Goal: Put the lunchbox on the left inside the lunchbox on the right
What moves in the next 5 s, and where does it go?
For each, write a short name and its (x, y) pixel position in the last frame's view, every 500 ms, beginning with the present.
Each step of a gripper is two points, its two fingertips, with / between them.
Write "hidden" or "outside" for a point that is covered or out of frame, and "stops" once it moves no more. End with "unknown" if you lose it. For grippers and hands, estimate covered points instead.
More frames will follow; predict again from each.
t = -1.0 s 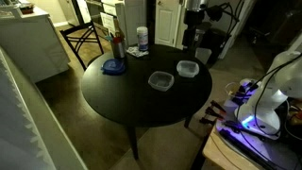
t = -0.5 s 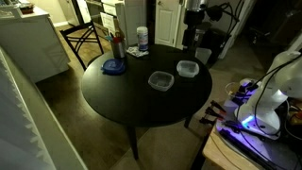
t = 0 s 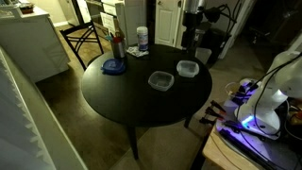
clear plastic lunchbox: (161, 81) (161, 81) (161, 81) (161, 81) (161, 81) (161, 81) (161, 81) (161, 81) (164, 77) (168, 73) (178, 67)
gripper: (189, 47)/(184, 54) (178, 52)/(172, 56) (167, 58)/(159, 62) (165, 60)/(157, 64) (164, 60)/(157, 64) (165, 67)/(158, 73) (167, 73)/(162, 78) (165, 76)/(164, 78) (164, 74)/(164, 75) (171, 68)/(171, 68) (182, 62)/(182, 62)

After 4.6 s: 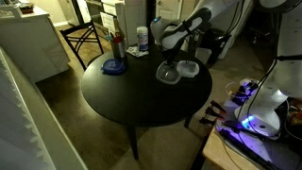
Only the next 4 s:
clear plastic lunchbox: (169, 73) (181, 66) (193, 59) (192, 59) (188, 60) (185, 61) (184, 63) (184, 66) (184, 68)
gripper: (173, 67)/(173, 67) (185, 60)/(184, 61) (198, 53)/(197, 54) (203, 51)/(202, 51) (193, 53)/(193, 53) (189, 53)/(188, 54) (187, 53)/(186, 54) (187, 51)/(184, 57) (186, 49)/(183, 58)

